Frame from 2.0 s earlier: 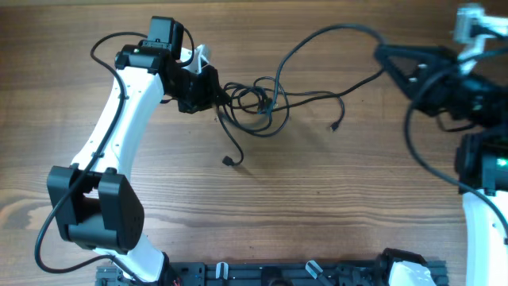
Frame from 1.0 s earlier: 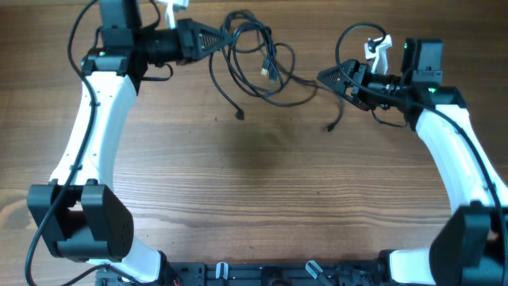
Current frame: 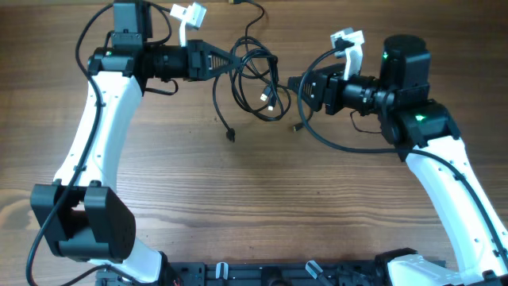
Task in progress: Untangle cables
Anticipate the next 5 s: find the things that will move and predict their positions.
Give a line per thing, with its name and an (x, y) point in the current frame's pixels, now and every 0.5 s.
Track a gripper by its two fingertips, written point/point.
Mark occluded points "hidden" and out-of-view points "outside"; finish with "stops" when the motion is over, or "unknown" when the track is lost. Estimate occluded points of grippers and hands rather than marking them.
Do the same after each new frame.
black cable: (242, 83) (259, 91) (260, 91) (260, 91) (270, 91) (258, 95) (269, 94) (281, 94) (307, 97) (319, 100) (319, 101)
black cable: (265, 89) (280, 95) (282, 95) (281, 94) (295, 89) (281, 94) (293, 95) (305, 94) (326, 97) (338, 100) (338, 101)
black cable: (255, 64) (270, 70) (271, 70) (271, 70) (281, 68) (269, 68) (281, 67) (291, 67) (305, 66) (312, 67) (312, 68)
robot's left gripper: (239, 62)/(239, 62) (259, 72)/(259, 72) (259, 70)/(259, 70) (259, 70)/(259, 70) (259, 83)/(259, 83) (254, 72)/(254, 72) (267, 74)/(267, 74) (278, 80)/(278, 80) (281, 90)/(282, 90) (258, 81)/(271, 79) (297, 64)/(307, 63)
robot's right gripper: (290, 82)/(303, 76) (297, 83)/(306, 82) (297, 100)/(307, 98) (280, 94)/(291, 90) (311, 67)/(315, 65) (294, 83)/(303, 82) (281, 66)/(288, 69) (281, 65)/(282, 65) (296, 81)/(296, 82) (322, 75)/(322, 76) (321, 77)/(321, 77)

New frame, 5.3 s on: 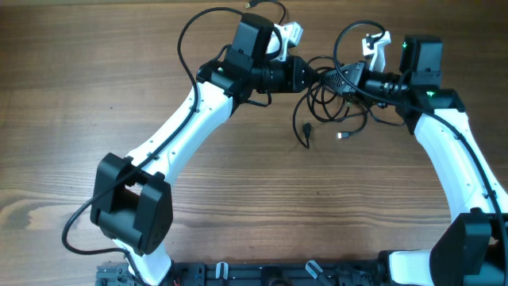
black cable: (319, 102) (303, 101) (279, 99) (255, 97) (256, 97) (262, 98) (275, 100) (284, 100) stops
black cable: (338, 102) (321, 104) (296, 107) (271, 110) (274, 110) (281, 110) (293, 110) (298, 110) stops
black cable: (312, 68) (299, 71) (280, 75) (260, 79) (262, 80) (269, 81) (282, 81) (287, 81) stops
robot's left gripper: (314, 78)/(318, 78) (275, 73)/(275, 73) (186, 77)/(187, 77) (246, 64)/(246, 64) (250, 55)/(250, 55) (265, 63)/(265, 63) (208, 86)/(240, 78) (259, 81)/(273, 79) (312, 86)/(321, 88) (262, 89)/(288, 90) (222, 82)/(241, 80)
robot's right gripper: (322, 78)/(323, 78) (321, 85)/(321, 86) (343, 85)/(343, 85) (298, 77)/(305, 77) (286, 80)/(294, 86) (279, 80)/(279, 81) (306, 72)/(306, 72) stops

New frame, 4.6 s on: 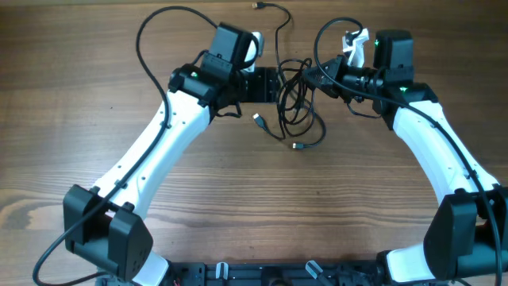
black cable: (291, 102) (287, 100) (295, 100) (297, 100) (248, 96) (247, 80) (251, 84) (241, 73) (193, 55) (235, 97) (245, 110)
black cable: (301, 110) (300, 110) (306, 110) (308, 110) (271, 105) (266, 94) (272, 94) (304, 85) (302, 89) (302, 119) (287, 123)
black cable: (290, 81) (289, 81) (294, 79) (294, 79) (260, 74) (256, 65) (261, 66) (264, 64) (229, 61) (261, 87) (252, 99)
robot's left gripper: (253, 85)/(280, 86) (242, 93)/(259, 91) (277, 89)/(292, 89) (289, 93)/(297, 92) (272, 105)/(272, 105) (244, 69)/(244, 69) (246, 77)/(246, 77) (238, 67)/(238, 67) (151, 50)/(152, 49) (231, 95)/(233, 94) (182, 77)/(219, 61)
robot's right gripper: (305, 73)/(305, 74) (305, 73)/(305, 74) (305, 73)/(306, 73) (305, 73)/(305, 73) (308, 79)/(308, 79) (278, 72)/(285, 71) (256, 76)/(260, 77) (364, 82)/(364, 83) (404, 103)/(404, 103) (371, 98)/(392, 111) (347, 95)/(366, 103)

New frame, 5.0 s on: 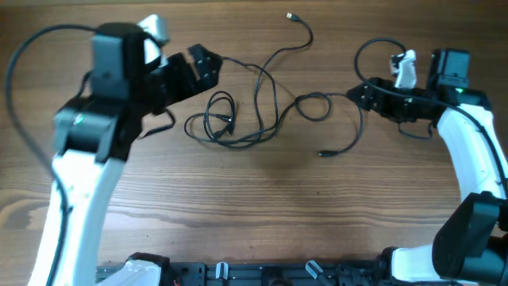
black cable: (245, 110) (243, 110) (259, 86) (301, 58) (401, 65) (465, 58) (469, 63) (472, 65) stops
robot's left gripper: (182, 77)/(219, 61) (139, 99)/(170, 71) (140, 102)/(171, 74) (155, 97)/(184, 77) (169, 97)/(202, 79) (167, 96)/(201, 78) (167, 95)/(201, 77) (217, 98)/(246, 90) (313, 125)/(329, 121) (298, 112)/(310, 108) (294, 114)/(294, 114)
robot's right gripper: (347, 95)/(366, 103) (265, 82)/(288, 80) (268, 76)/(268, 76) (299, 34)/(299, 34) outside outside (467, 50)/(489, 81) (368, 59)/(392, 68) (376, 62)/(399, 75) stops

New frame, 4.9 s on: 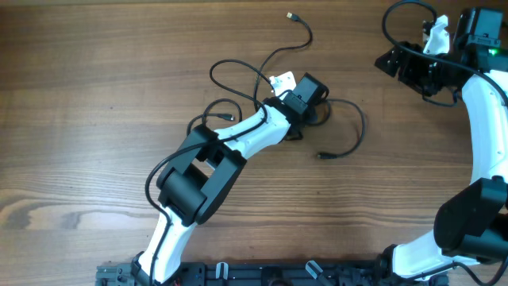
black cable: (289, 126) (278, 125) (274, 126) (270, 131) (254, 116) (265, 105) (275, 93) (286, 82) (287, 80) (286, 78) (294, 92)
black cable: (252, 99) (252, 99) (252, 99) (252, 99) (252, 99) (253, 98) (254, 97) (255, 96) (255, 96) (256, 96) (277, 99)
robot's left gripper: (299, 110)/(299, 110) (289, 97)/(289, 97) (285, 97)/(285, 97) (282, 95)/(282, 95) (262, 81)/(262, 80) (274, 83)/(274, 83) (247, 95)/(247, 95) (283, 51)/(283, 51) (292, 56)/(293, 56) (299, 52)/(299, 52) (254, 72)/(254, 72)
robot's right gripper: (376, 63)/(399, 76) (357, 62)/(370, 62) (298, 90)/(301, 88) (307, 103)/(307, 103) (298, 87)/(305, 83) (293, 83)/(293, 83) (412, 31)/(412, 31) (322, 52)/(328, 54) (294, 43)/(298, 47) (293, 44)/(293, 44) (343, 26)/(343, 26)

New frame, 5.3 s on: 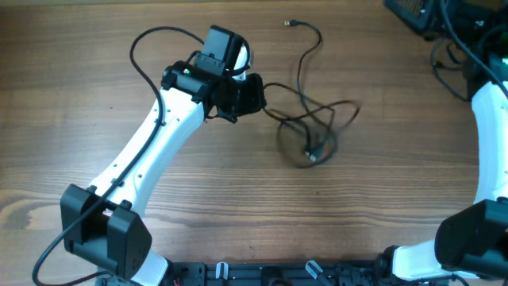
black cable: (310, 116) (301, 106) (293, 97) (294, 86) (333, 72) (347, 75) (337, 99) (337, 106) (352, 102) (422, 84) (460, 145)
robot's left gripper: (263, 102)/(264, 102) (272, 67)/(272, 67) (266, 67)/(266, 67) (266, 69)/(266, 69) (247, 82)/(247, 82) (251, 80)/(251, 80) (281, 91)/(318, 88) (213, 92)/(249, 78) stops
robot's right gripper: outside (330, 41)/(332, 44) (312, 81)/(323, 86) (294, 70)/(296, 71) (403, 21)/(403, 21) (432, 36)/(432, 36) (367, 70)/(368, 71) (343, 117)/(363, 121) (353, 124)/(354, 125) outside outside

